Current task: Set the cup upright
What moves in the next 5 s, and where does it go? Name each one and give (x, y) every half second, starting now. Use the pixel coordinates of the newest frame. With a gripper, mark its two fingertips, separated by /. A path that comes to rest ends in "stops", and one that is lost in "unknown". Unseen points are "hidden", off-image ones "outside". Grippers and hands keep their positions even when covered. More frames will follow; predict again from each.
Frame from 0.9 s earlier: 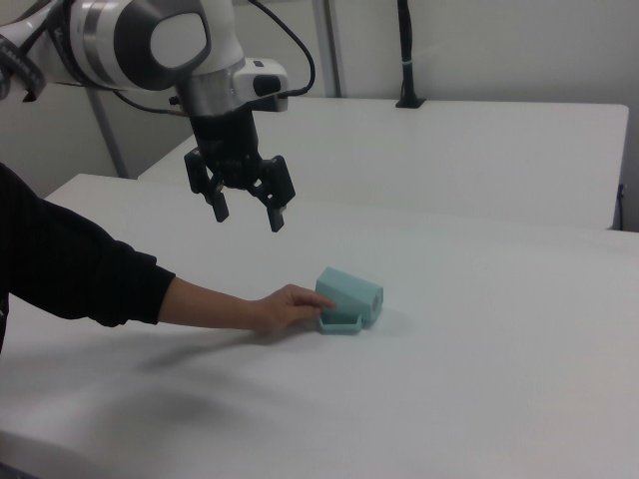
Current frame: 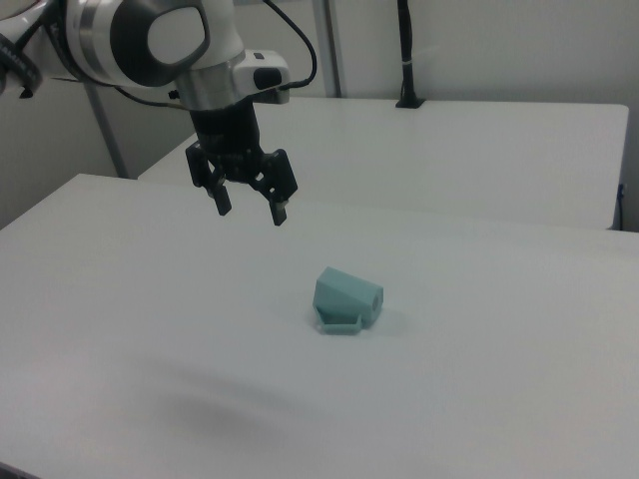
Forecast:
teal mug: (347, 299) (347, 299) (347, 299) (347, 299) (347, 299) (347, 299) (343, 290) (336, 276) (329, 261) (290, 260) (265, 277)
gripper: (279, 220)/(229, 210) (270, 209)/(227, 210) (276, 212)/(254, 232) (285, 242)/(272, 274) (324, 260)/(310, 291) (338, 265)/(323, 296) (346, 275)/(337, 293) (349, 277)/(347, 281) (344, 254)/(343, 257) (315, 235)/(312, 236) (258, 278)/(255, 277)

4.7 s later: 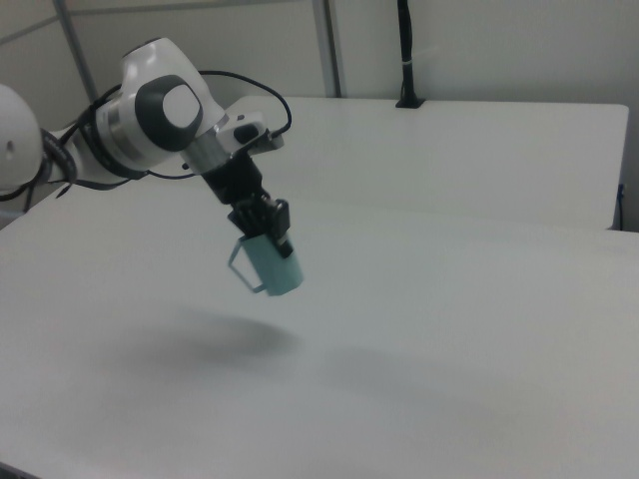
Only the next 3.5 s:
teal mug: (270, 262) (263, 285) (256, 308) (252, 317) stops
gripper: (291, 250)/(288, 250) (262, 293)/(258, 291) (267, 321)/(264, 319) (273, 320)/(270, 318) (273, 322)/(270, 320) (278, 331)/(262, 317) (281, 292)/(249, 269) (275, 234)/(235, 217)

